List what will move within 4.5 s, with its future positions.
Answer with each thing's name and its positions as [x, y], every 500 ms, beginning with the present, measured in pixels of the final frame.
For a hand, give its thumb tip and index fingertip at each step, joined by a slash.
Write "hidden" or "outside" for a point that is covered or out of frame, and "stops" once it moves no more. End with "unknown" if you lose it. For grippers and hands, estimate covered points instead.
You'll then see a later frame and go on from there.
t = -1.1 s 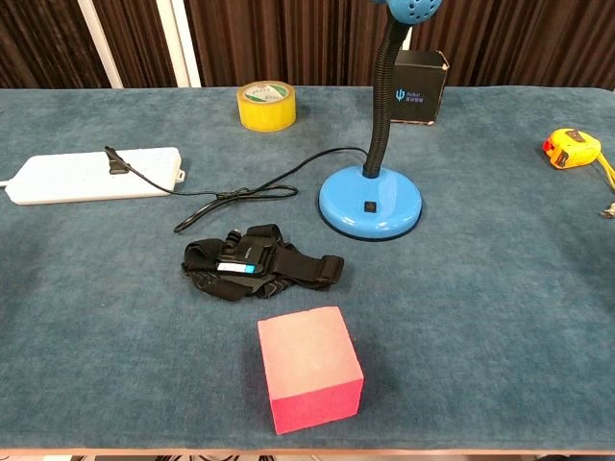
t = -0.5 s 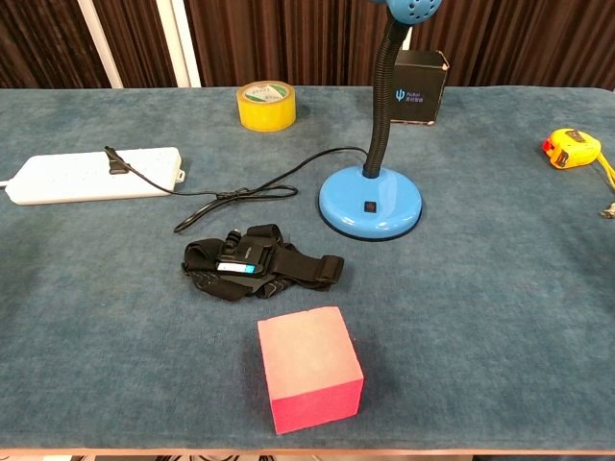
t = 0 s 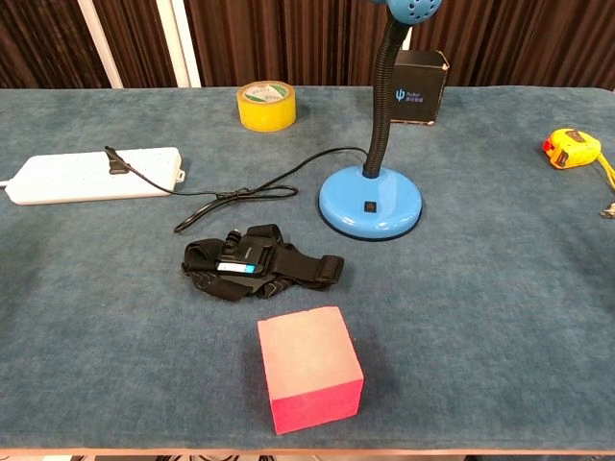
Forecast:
robot hand: outside outside [529, 255]/[480, 179] [448, 258]/[408, 188] [414, 257]/[380, 190] [404, 260]/[372, 197] [402, 264]/[369, 206] [402, 270]/[369, 208] [401, 277]/[368, 209] [398, 274]/[368, 209]

